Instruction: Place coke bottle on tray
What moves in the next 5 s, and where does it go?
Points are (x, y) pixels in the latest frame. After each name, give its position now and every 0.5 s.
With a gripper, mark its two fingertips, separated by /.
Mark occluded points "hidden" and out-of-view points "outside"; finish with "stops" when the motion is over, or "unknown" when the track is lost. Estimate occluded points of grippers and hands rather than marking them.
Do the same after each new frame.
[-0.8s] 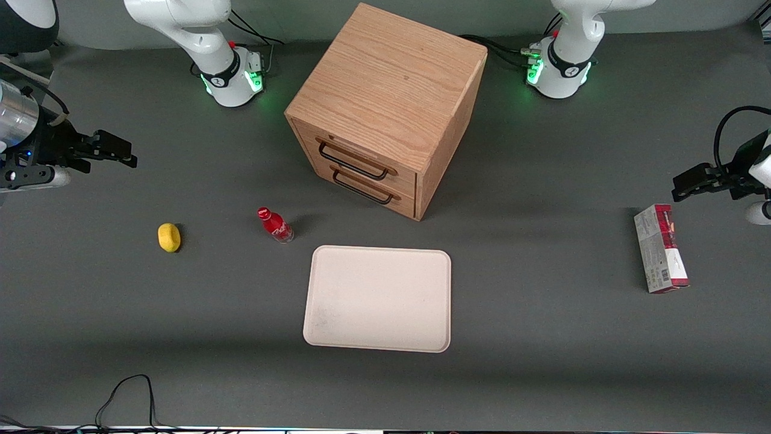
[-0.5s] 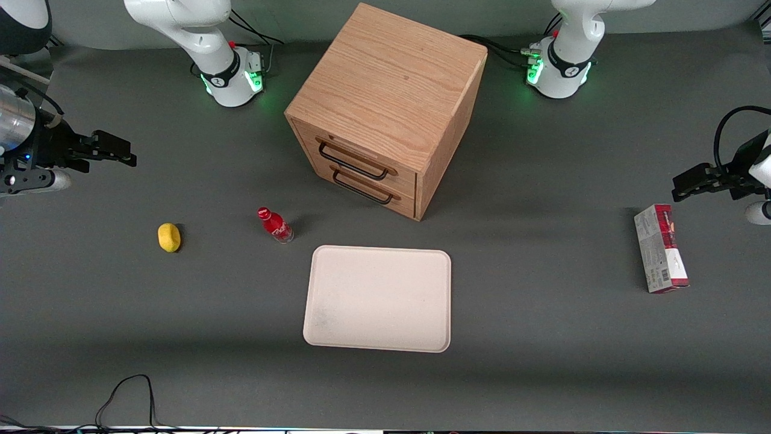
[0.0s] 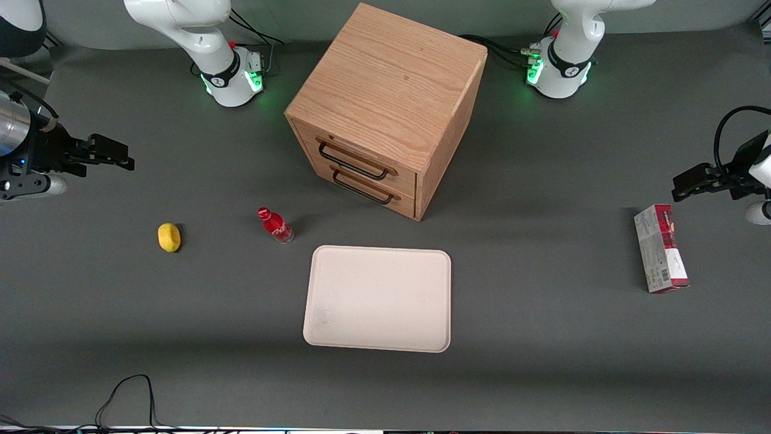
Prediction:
red coke bottle: (276, 225) (276, 225) (276, 225) (276, 225) (276, 225) (276, 225) (276, 225) (276, 225) (276, 225) (261, 222) (220, 205)
gripper: (88, 172)/(132, 166) (131, 184)/(177, 180) (196, 175)/(243, 173) (211, 191)/(253, 192) (239, 209)/(274, 210) (244, 212)/(278, 212) (247, 215)/(281, 215) (255, 220)/(276, 220) (261, 221)/(272, 221) (250, 218)/(262, 218) (186, 191)/(200, 192)

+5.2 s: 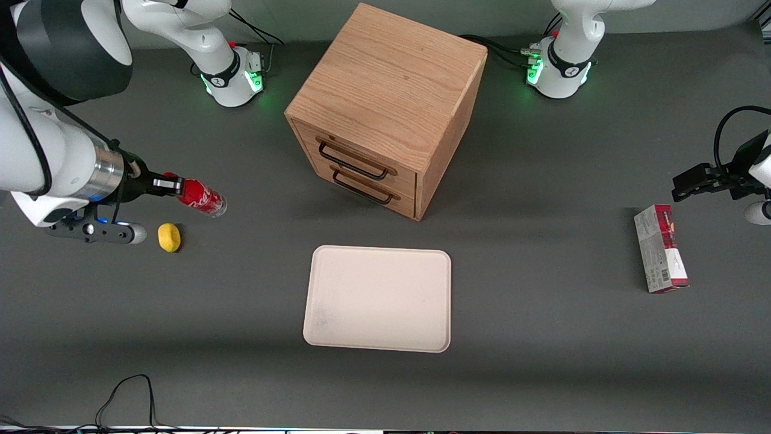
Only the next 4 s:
red coke bottle: (199, 195) (224, 237) (295, 296) (308, 301) (321, 305) stops
gripper: (169, 189)/(183, 191) (198, 235)/(211, 238) (275, 291)/(286, 296) (300, 300)/(310, 304) (302, 301)/(312, 305) (294, 298)/(317, 309) (269, 282)/(304, 296) (163, 227)/(206, 229) (112, 163)/(156, 159)

